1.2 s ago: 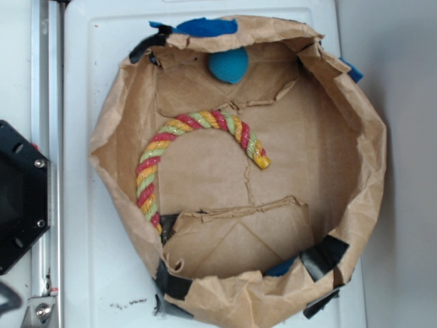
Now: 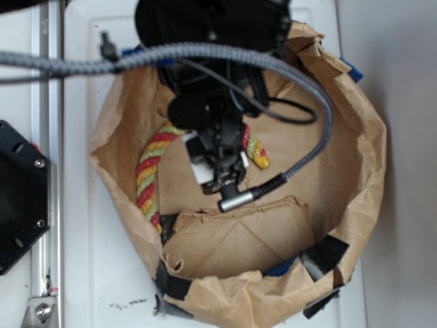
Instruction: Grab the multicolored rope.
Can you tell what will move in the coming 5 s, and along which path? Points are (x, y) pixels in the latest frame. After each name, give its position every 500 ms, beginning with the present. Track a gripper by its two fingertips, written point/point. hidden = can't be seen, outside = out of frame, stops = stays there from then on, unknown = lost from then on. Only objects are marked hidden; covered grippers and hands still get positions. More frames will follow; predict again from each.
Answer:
robot's right gripper: (190, 93)/(218, 177) (190, 92)/(219, 176) (209, 98)/(234, 171) (227, 108)/(246, 173) (201, 100)/(220, 166) (186, 91)/(204, 155) (198, 106)/(216, 164) (199, 113)/(213, 155) (200, 116)/(211, 147) (202, 104)/(221, 161) (220, 124)/(240, 182)

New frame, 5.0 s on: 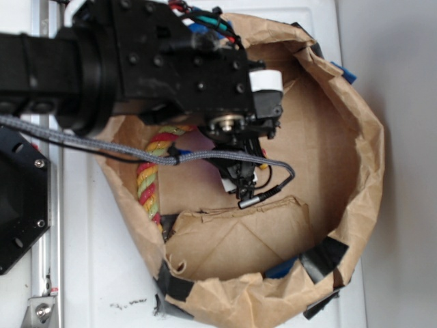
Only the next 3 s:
robot's right gripper: (220, 124)/(240, 182) (216, 116)/(235, 175) (209, 98)/(226, 155) (214, 104)/(224, 160) (217, 112)/(224, 147) (216, 116)/(222, 140) (201, 121)/(209, 150)

